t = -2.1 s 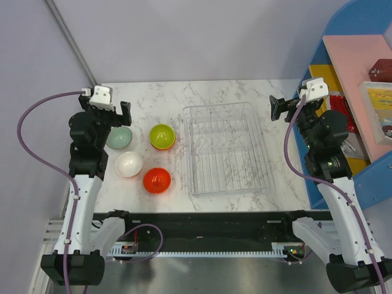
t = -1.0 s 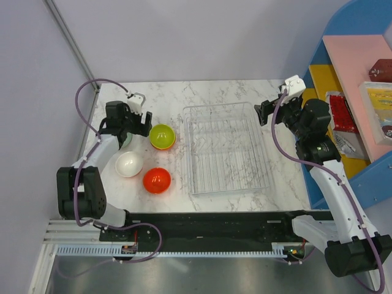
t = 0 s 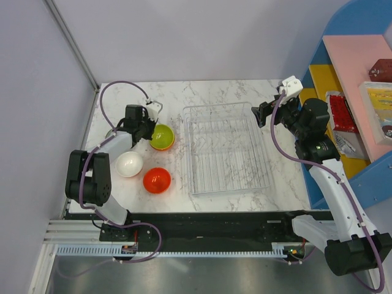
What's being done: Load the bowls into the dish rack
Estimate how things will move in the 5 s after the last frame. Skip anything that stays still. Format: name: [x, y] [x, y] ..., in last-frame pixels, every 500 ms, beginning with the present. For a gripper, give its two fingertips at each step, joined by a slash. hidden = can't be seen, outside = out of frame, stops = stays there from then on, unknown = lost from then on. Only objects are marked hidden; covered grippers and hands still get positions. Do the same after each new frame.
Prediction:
lime green bowl: [162, 137] [163, 132] [171, 127] [185, 128] [191, 127] [192, 123] [193, 126] [195, 128] [197, 129] [203, 126] [237, 113]
robot's left gripper: [152, 130]/[154, 131] [154, 130]/[154, 130] [162, 112]/[162, 112] [186, 118]/[186, 118] [190, 116]/[190, 116] [190, 112]/[190, 112] [192, 115]/[192, 115] [193, 116]/[193, 116] [191, 112]/[195, 119] [157, 101]/[170, 112] [148, 117]/[162, 124]
robot's right gripper: [253, 108]/[274, 96] [251, 107]/[272, 96] [227, 110]/[238, 103] [207, 121]/[211, 120] [204, 125]/[207, 125] [203, 126]/[204, 127] [202, 126]/[204, 126] [202, 126]/[203, 126] [202, 126]/[203, 127] [205, 125]/[213, 124] [227, 113]/[241, 107]

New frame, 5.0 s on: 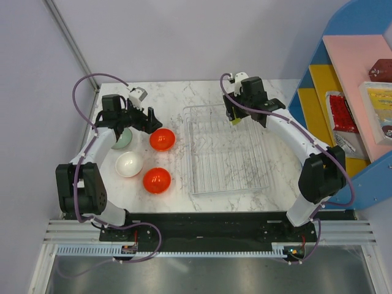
lime green bowl: [237, 113] [241, 118] [239, 123] [238, 128] [236, 132] [235, 135] stops
robot's left gripper: [149, 117]/[162, 124] [149, 120]/[162, 126] [149, 120]/[162, 127] [149, 120]/[162, 127] [149, 120]/[162, 127] [149, 120]/[162, 127] [147, 123]/[161, 129] [147, 134]/[159, 142] [149, 158]/[156, 170] [153, 169]/[157, 178] [156, 173]/[156, 173]
robot's right gripper: [228, 113]/[242, 108] [232, 120]/[246, 111] [231, 130]/[244, 121] [229, 132]/[244, 124] [226, 135]/[240, 128] [225, 138]/[240, 131] [224, 138]/[242, 128] [225, 122]/[244, 110] [224, 122]/[243, 110] [223, 124]/[241, 111] [221, 125]/[239, 113]

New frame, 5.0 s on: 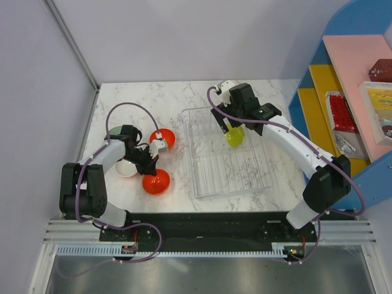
orange bowl: [156, 182] [163, 150] [185, 132] [189, 130] [191, 130] [192, 132] [193, 133] [194, 133] [197, 131] [204, 126] [211, 121]
robot's left gripper: [156, 174]/[156, 174] [163, 138]/[163, 138] [183, 121]/[183, 121] [186, 119]/[186, 119] [187, 119]/[187, 119] [189, 121]/[189, 121] [191, 122]/[191, 122] [191, 122]/[191, 122] [187, 116]/[195, 127] [157, 105]/[171, 116] [122, 123]/[140, 128]
robot's right gripper: [222, 124]/[240, 112] [208, 128]/[222, 119] [201, 130]/[208, 131] [199, 127]/[203, 131] [199, 128]/[203, 131] [198, 126]/[202, 130] [198, 126]/[201, 130] [199, 126]/[201, 130] [199, 131]/[202, 134] [201, 124]/[208, 124] [207, 116]/[220, 115]

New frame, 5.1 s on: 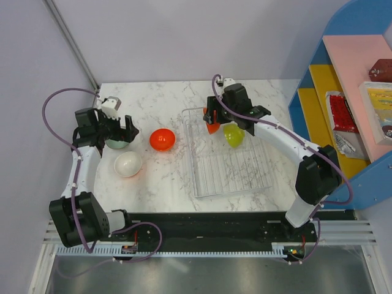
orange bowl: [212, 120] [212, 126] [211, 131] [205, 130] hidden [202, 134] hidden [205, 133] [203, 135] hidden hidden
robot's left gripper: [121, 126]/[138, 130] [117, 133]/[135, 137] stops
robot's right gripper: [205, 118]/[219, 115] [206, 128]/[221, 123] [203, 130]/[218, 123] [195, 129]/[209, 121] [193, 136]/[206, 128] [191, 136]/[205, 128] [195, 133]/[209, 125] [192, 134]/[205, 126] [190, 136]/[203, 128] stops

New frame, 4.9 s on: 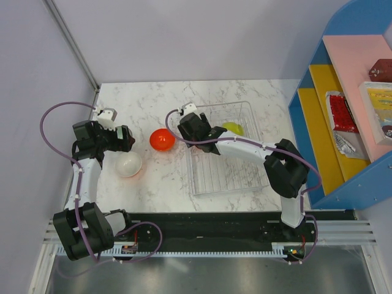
lime green bowl: [232, 134] [232, 134] hidden hidden [232, 134] [232, 134] [232, 134] hidden [229, 132] [226, 131] [224, 130]
orange bowl: hidden [198, 137] [198, 137] [198, 137] [198, 137] [198, 137] [198, 137] hidden [195, 134] [192, 131] hidden
orange bowl: [162, 140] [162, 140] [162, 140] [162, 140] [162, 140] [163, 141] [160, 135] [137, 126] [128, 128] [129, 132] [130, 132]
clear wire dish rack: [225, 148] [225, 148] [225, 148] [225, 148] [225, 148] [225, 148] [225, 148] [225, 148] [220, 146] [212, 143] [211, 142]
robot's left gripper: [116, 136]/[134, 139] [116, 136]/[134, 139] [121, 138]/[137, 141] [139, 136]/[155, 141] [150, 136]/[161, 140] [158, 136]/[158, 136] [154, 131]/[154, 131] [133, 117]/[133, 117] [115, 122]/[115, 122] [118, 127]/[118, 127] [119, 126]/[119, 126]
robot's right gripper: [190, 137]/[204, 130] [188, 139]/[205, 129] [197, 118]/[217, 107] [241, 120]/[262, 108] [259, 142]/[277, 130] [258, 146]/[275, 137] [242, 141]/[253, 126] [210, 163]/[215, 147] [188, 159]/[191, 144] [178, 153]/[181, 137] [180, 153]/[183, 136]

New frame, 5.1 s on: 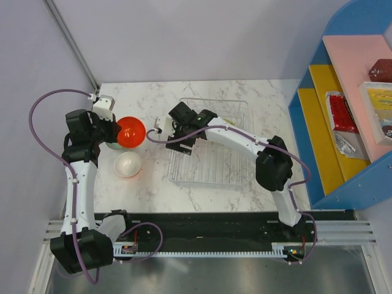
orange bowl: [130, 132] [131, 133] [131, 133] [132, 134] [143, 130] [166, 125] [181, 126] [189, 131] stops
robot's left gripper: [120, 126]/[120, 126] [122, 127]/[122, 127] [121, 127]/[121, 127] [121, 128]/[121, 128] [130, 127]/[130, 127] [165, 116]/[165, 116] [182, 118]/[182, 118] [191, 121]/[191, 121] [193, 122]/[193, 122] [192, 121]/[192, 121] [191, 119]/[192, 122]
robot's right gripper: [183, 151]/[187, 134] [180, 113]/[190, 97] [180, 108]/[191, 94] [174, 107]/[186, 94] [189, 101]/[206, 88] [199, 115]/[212, 110] [198, 131]/[203, 132] [198, 125]/[200, 128] [198, 126]/[201, 129] [199, 126]/[201, 128] [198, 130]/[202, 132]

